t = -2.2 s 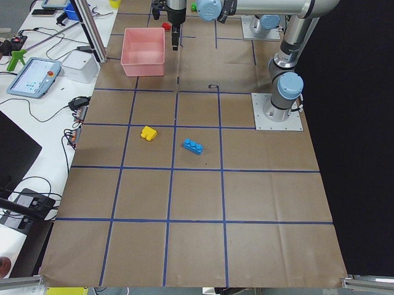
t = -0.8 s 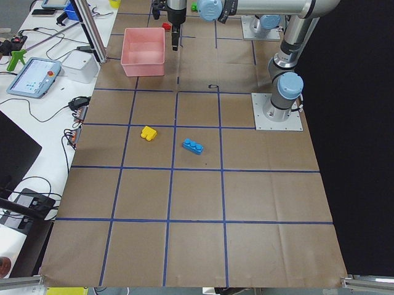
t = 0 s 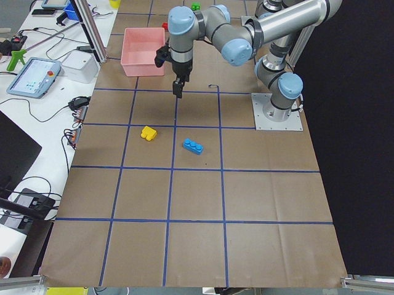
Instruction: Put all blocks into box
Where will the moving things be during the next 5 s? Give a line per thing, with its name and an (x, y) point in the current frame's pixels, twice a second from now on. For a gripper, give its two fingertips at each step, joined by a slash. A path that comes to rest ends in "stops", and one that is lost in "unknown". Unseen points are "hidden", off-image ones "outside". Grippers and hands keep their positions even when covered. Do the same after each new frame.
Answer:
blue block: (193, 146) (193, 146) (193, 146) (193, 146) (193, 146) (193, 147) (193, 148) (191, 145) (181, 134) (171, 124) (149, 95)
robot's left gripper: (180, 98)/(187, 83) (192, 127)/(200, 110) (184, 140)/(193, 123) (183, 146)/(192, 131) (185, 149)/(193, 136) (186, 152)/(194, 138) (187, 151)/(193, 140) (187, 149)/(190, 144) (176, 143)/(180, 138) (160, 119)/(163, 113) (145, 96)/(148, 90)
robot's right gripper: outside outside outside outside outside outside (196, 4)/outside (196, 7)/(196, 1) stops

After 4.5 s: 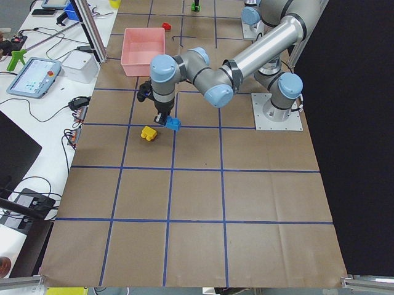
blue block: (171, 123) (147, 93) (137, 68) (134, 47) (139, 51) (140, 54) (138, 56) (137, 57) (137, 57) hidden hidden
green block: (195, 7) (195, 2) hidden hidden hidden hidden hidden hidden (177, 8) (167, 26) (158, 43)
robot's left gripper: (159, 116)/(162, 110) (144, 95)/(146, 89) (124, 69)/(125, 64) (129, 50)/(130, 46) (136, 55)/(137, 51) (137, 56)/(137, 50) (131, 49)/(131, 37) (127, 52)/(128, 38) (129, 77)/(133, 64) (131, 104)/(142, 90) (133, 113)/(146, 101)
robot's right gripper: (197, 10)/(197, 4) (197, 8)/(197, 3) outside outside outside outside outside (184, 6)/(185, 2) (172, 16)/(174, 12) (157, 32)/(159, 28) (146, 40)/(148, 35)

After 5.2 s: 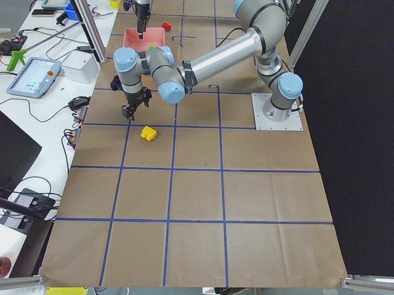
yellow block: (148, 133) (148, 133) (148, 133) (148, 133) (149, 133) (147, 132) (141, 127) (134, 121) (127, 108) (124, 82) (128, 62)
robot's left gripper: (134, 119)/(146, 107) (135, 131)/(146, 119) (138, 136)/(149, 124) (144, 142)/(154, 129) (143, 141)/(152, 129) (142, 139)/(151, 129) (143, 138)/(149, 130) (134, 133)/(141, 125) (118, 109)/(125, 100) (116, 75)/(120, 66) (122, 51)/(123, 43)
robot's right gripper: (142, 40)/(145, 34) (141, 36)/(144, 29) (145, 18)/(147, 9) (155, 9)/(157, 0) (165, 20)/(167, 12) (167, 27)/(169, 20) (165, 28)/(167, 22) (165, 30)/(167, 23) (167, 30)/(168, 26) (165, 24)/(166, 21) (156, 10)/(157, 7)

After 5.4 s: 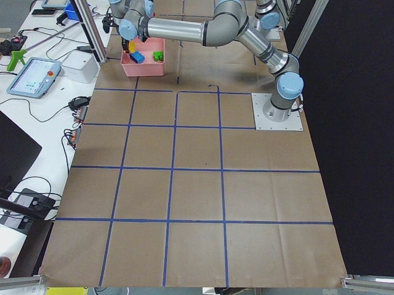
yellow block: (130, 47) (131, 54) (132, 61) stops
robot's left gripper: (127, 53)/(128, 45) (129, 54)/(129, 43) (124, 55)/(125, 42) (131, 52)/(133, 39) (159, 45)/(160, 31) (172, 48)/(173, 34) (175, 51)/(176, 38) stops
robot's right gripper: (151, 16)/(152, 14) (147, 30)/(148, 29) (147, 30)/(149, 29) (152, 23)/(153, 19) (167, 4)/outside outside outside stops

